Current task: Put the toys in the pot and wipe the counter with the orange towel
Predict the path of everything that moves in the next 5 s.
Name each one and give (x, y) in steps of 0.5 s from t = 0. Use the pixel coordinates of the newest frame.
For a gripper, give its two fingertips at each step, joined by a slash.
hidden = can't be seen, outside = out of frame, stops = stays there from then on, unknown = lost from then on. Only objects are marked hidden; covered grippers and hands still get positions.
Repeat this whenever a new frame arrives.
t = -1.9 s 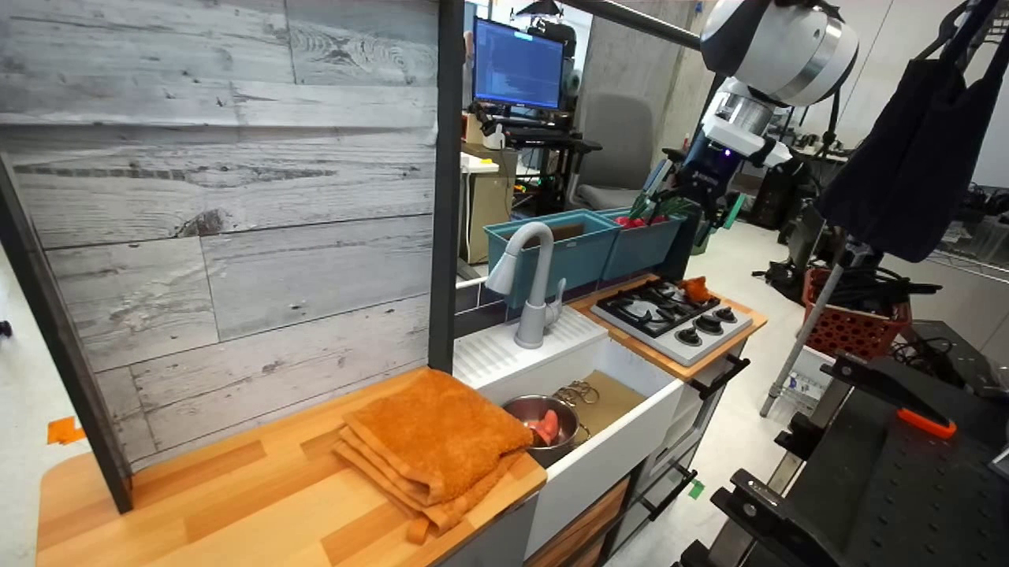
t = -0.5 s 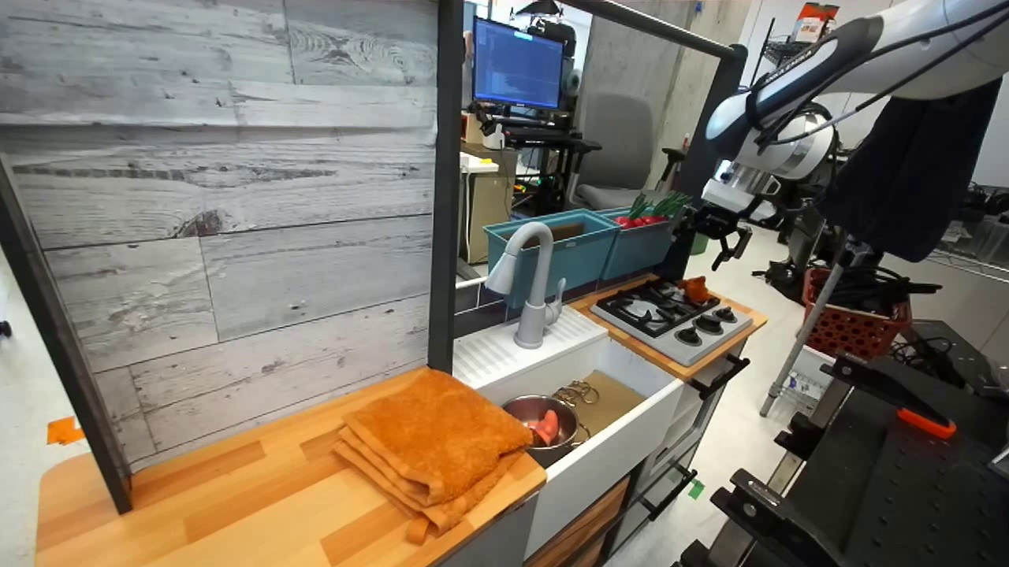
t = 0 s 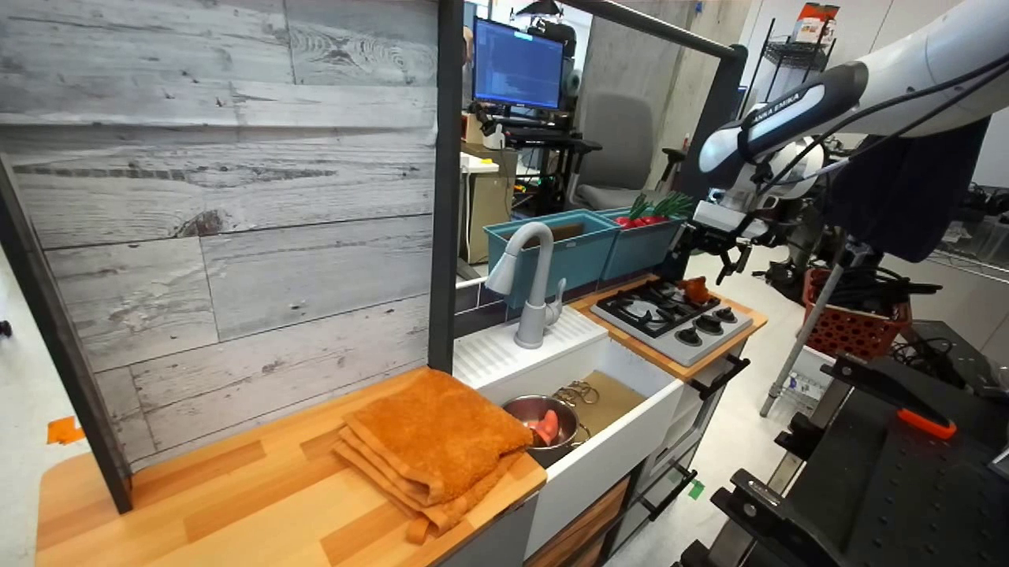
orange-brown plush toy: (694, 290) (694, 290) (695, 291) (690, 288) (672, 276) (655, 265) (627, 290) (592, 333) (555, 378) (532, 375) (529, 372)
gripper: (721, 284)/(680, 271) (718, 291)/(690, 282) (701, 293)/(697, 292) (701, 292)/(700, 291) (689, 257)/(688, 257) (670, 252)/(669, 252) (643, 286)/(642, 286) (609, 336)/(609, 336) (577, 387)/(577, 388) (552, 393)/(551, 394) (561, 359)/(560, 360)

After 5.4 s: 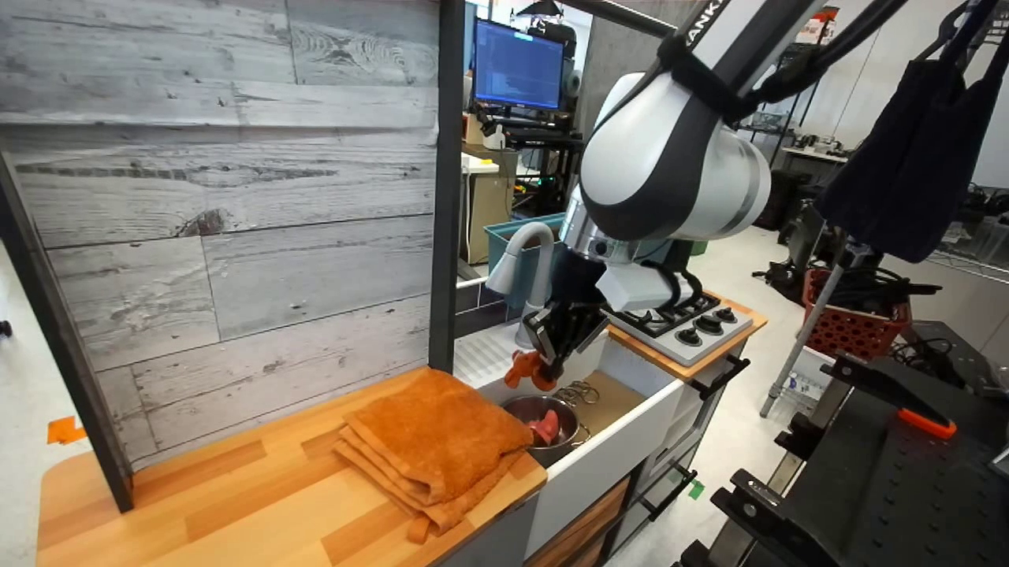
orange-brown plush toy: (530, 370) (538, 411) (538, 411) (538, 411) (538, 411) (538, 411) (538, 411) (538, 411) (538, 411) (538, 411) hidden
gripper: (550, 377)/(548, 377) (563, 380)/(535, 389) (603, 352)/(557, 370) (610, 350)/(564, 367) (612, 284)/(566, 294) (633, 225)/(588, 229) (629, 237)/(584, 243) (561, 284)/(510, 301) (493, 371)/(437, 405) (487, 403)/(430, 437) (479, 424)/(424, 458)

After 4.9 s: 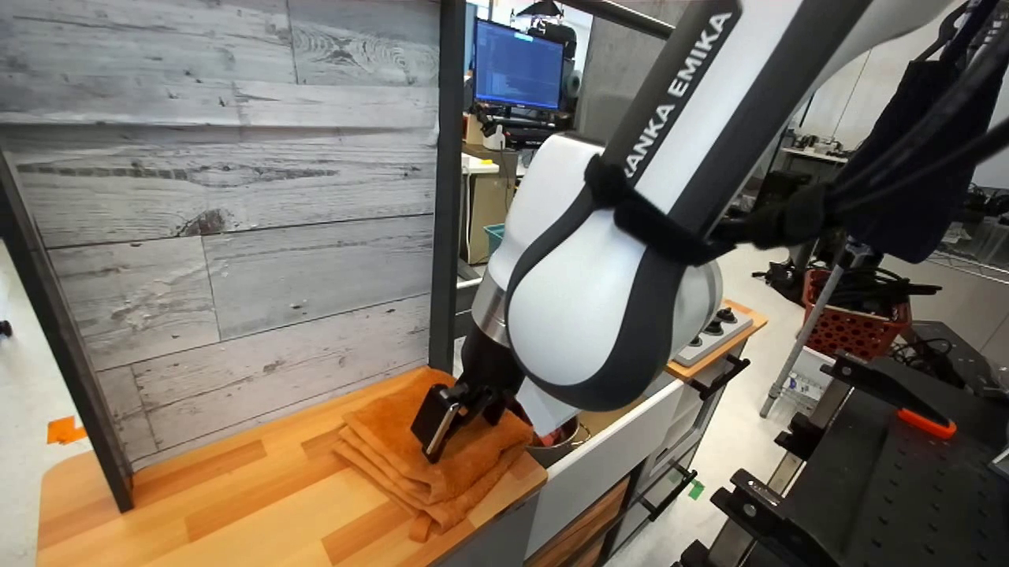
folded orange towel: (434, 447) (442, 457) (394, 487) (266, 526) (194, 536) (199, 535) (203, 533) (214, 525) (354, 467) (442, 435) (453, 435)
gripper: (488, 421)/(433, 454) (485, 427)/(431, 462) (478, 469)/(424, 525) (331, 543)/outside (337, 489)/(257, 548) (429, 413)/(374, 439) (331, 502)/(249, 558) outside (414, 463)/(355, 508) (510, 434)/(465, 467) (502, 436)/(462, 479)

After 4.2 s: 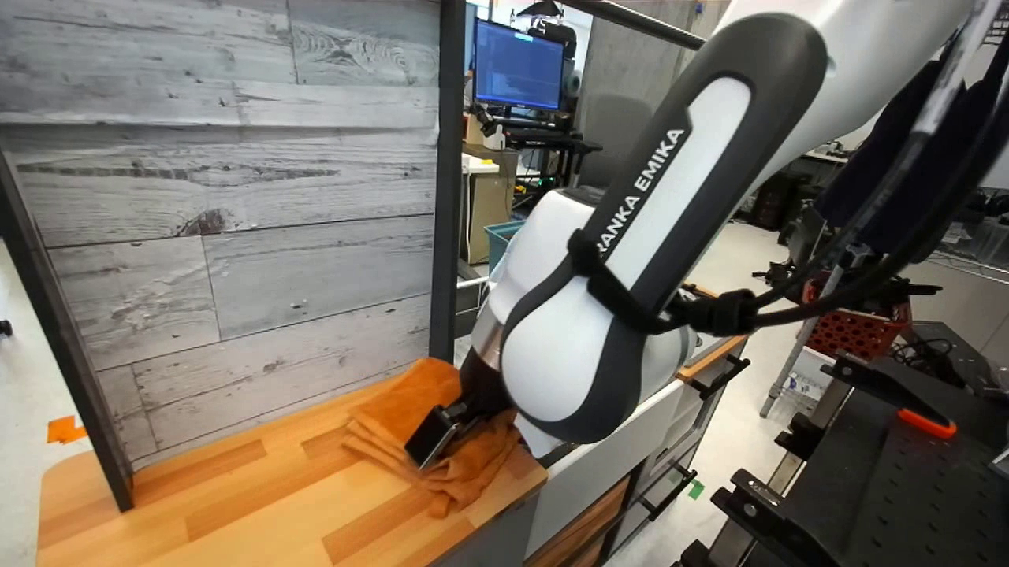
folded orange towel: (435, 435) (446, 435) (458, 435) (451, 438) (399, 452) stops
gripper: (476, 434)/(427, 469) (504, 438)/(460, 476) (501, 434)/(464, 480) (499, 424)/(476, 454) (305, 430)/(302, 433) (235, 373)/(181, 403) (271, 308)/(184, 345) (320, 376)/(211, 439) (396, 385)/(287, 407) (387, 374)/(267, 377) (293, 260)/(77, 217)

